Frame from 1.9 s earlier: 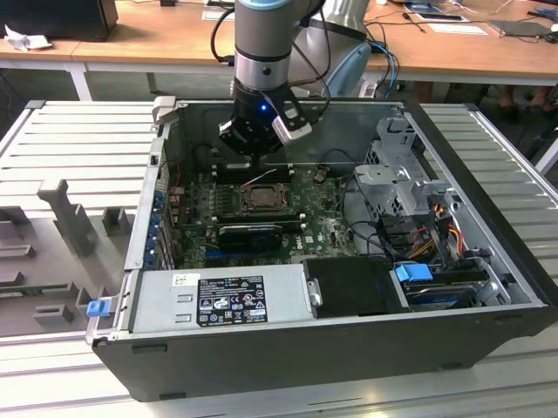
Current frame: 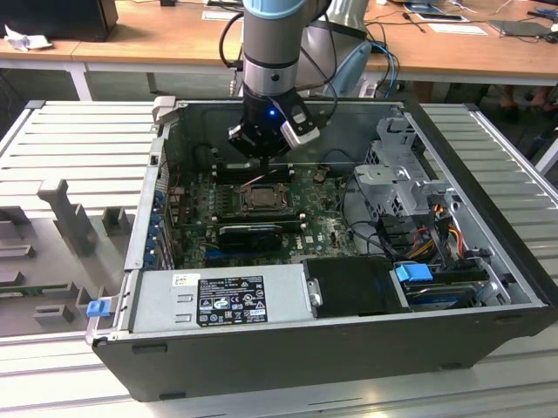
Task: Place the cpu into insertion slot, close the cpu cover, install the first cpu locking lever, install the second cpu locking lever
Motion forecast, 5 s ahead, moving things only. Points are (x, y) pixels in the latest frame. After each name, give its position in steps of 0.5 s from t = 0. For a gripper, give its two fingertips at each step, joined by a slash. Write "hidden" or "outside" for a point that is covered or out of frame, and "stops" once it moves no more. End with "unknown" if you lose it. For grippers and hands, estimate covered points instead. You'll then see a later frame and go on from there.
gripper: (263, 173)/(263, 173) (263, 174)/(263, 175) (263, 175)/(263, 175) (264, 175)/(263, 175) (266, 177)/(266, 177) (268, 178)/(268, 178) (270, 179)/(270, 179) (271, 180)/(270, 180) stops

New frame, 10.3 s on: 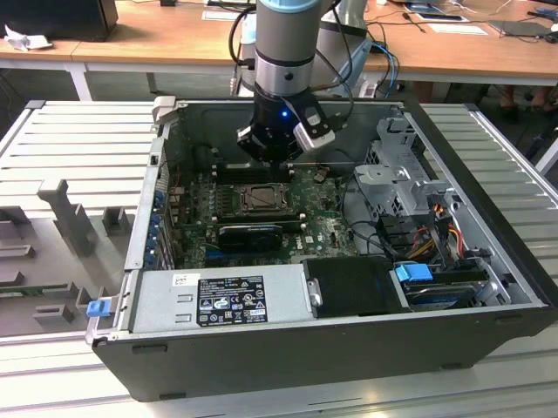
gripper: (274, 177)/(273, 177) (274, 182)/(274, 182) (275, 180)/(274, 180) (275, 179)/(275, 179) (276, 183)/(275, 183) (276, 185)/(276, 186) (277, 190)/(276, 190) (276, 195)/(276, 195) (276, 198)/(275, 198) (273, 204)/(272, 204) (260, 205)/(260, 205)

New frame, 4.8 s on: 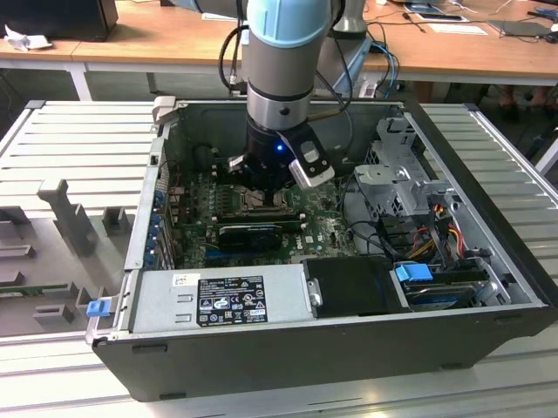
gripper: (266, 204)/(266, 204) (258, 207)/(257, 207) (256, 213)/(256, 213) (250, 214)/(250, 214) (245, 215)/(245, 215) (241, 217)/(241, 217) stops

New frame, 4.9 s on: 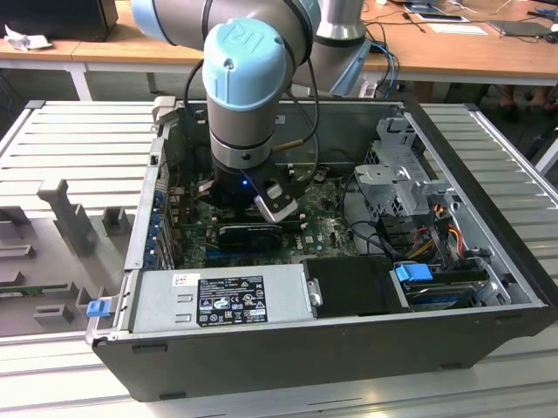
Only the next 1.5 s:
gripper: (240, 217)/(239, 217) (240, 216)/(239, 216) (239, 210)/(239, 210) (239, 205)/(239, 206)

